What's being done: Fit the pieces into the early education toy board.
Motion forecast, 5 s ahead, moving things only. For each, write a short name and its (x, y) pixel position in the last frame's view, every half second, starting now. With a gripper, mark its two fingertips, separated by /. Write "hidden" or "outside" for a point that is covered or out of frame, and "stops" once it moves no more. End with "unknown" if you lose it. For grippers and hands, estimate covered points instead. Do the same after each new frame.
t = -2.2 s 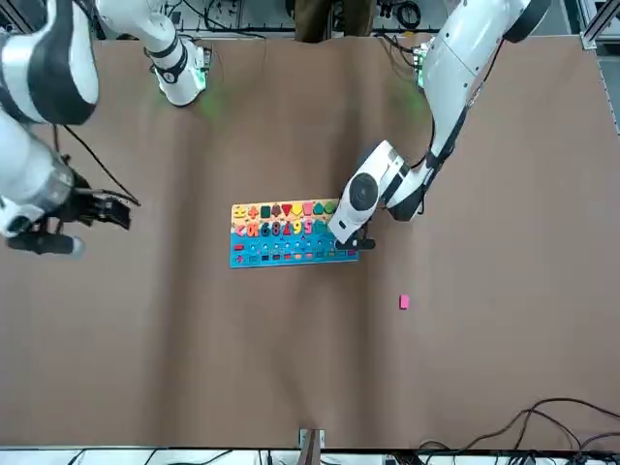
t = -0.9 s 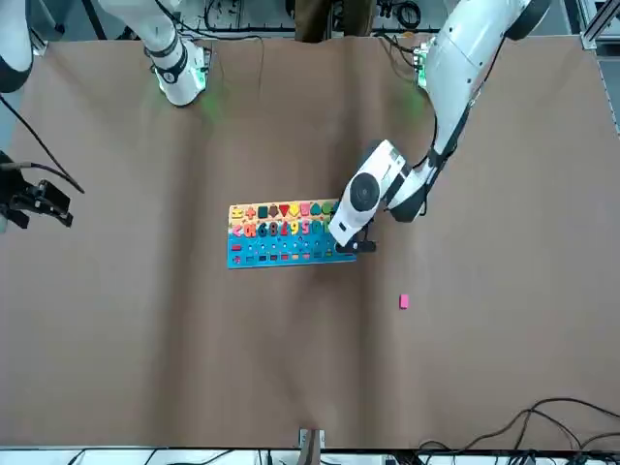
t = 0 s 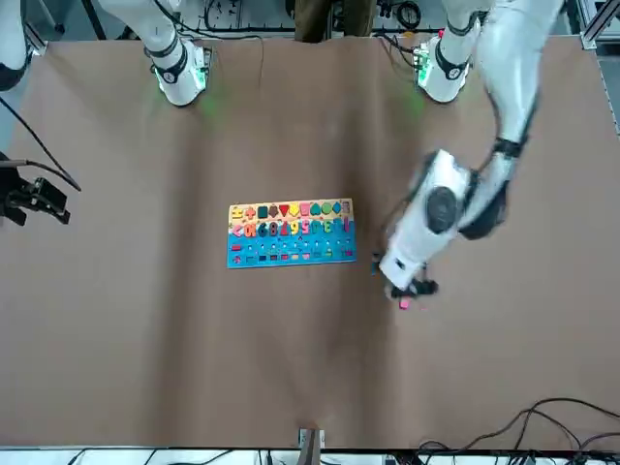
left gripper: (66, 222)/(64, 201) (74, 223)/(73, 202) (83, 224)/(81, 203) (93, 224)/(91, 202) (108, 221)/(108, 198) (104, 220)/(103, 197) (100, 219)/(99, 196) (105, 216)/(104, 193) stops
right gripper: (393, 280)/(408, 283) (396, 289)/(411, 292) (400, 298)/(413, 302) (401, 304)/(415, 308) (397, 301)/(412, 304) (398, 301)/(410, 304) (399, 301)/(409, 303) (400, 299)/(410, 301) (401, 295)/(411, 297) (366, 253)/(375, 254) (329, 208)/(338, 209)

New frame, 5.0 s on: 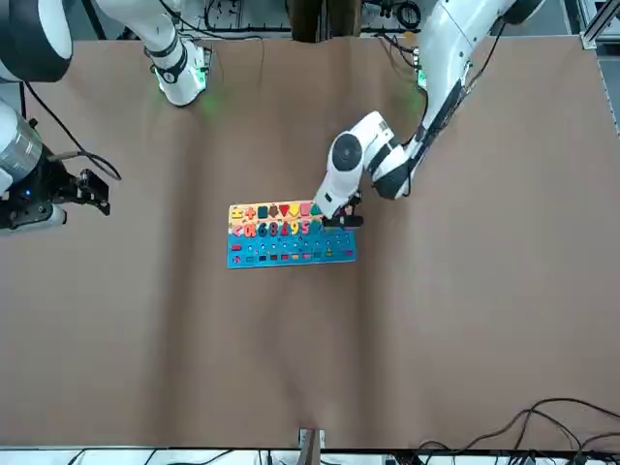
right gripper: (329, 208)/(338, 209) (333, 205)/(342, 206) (337, 201)/(346, 202) (339, 201)/(347, 202) (338, 204)/(346, 205) (337, 206)/(346, 207) stops

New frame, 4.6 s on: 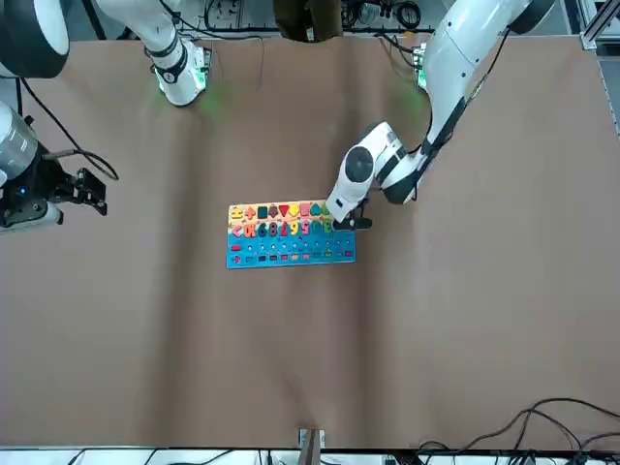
right gripper: (340, 209)/(349, 210) (340, 209)/(349, 210) (341, 210)/(350, 211) (341, 210)/(350, 211) (341, 210)/(350, 211) (341, 211)/(350, 212) (340, 212)/(352, 213) (363, 219)/(378, 221) (422, 236)/(442, 240) (490, 224)/(514, 231) (552, 165)/(581, 170)

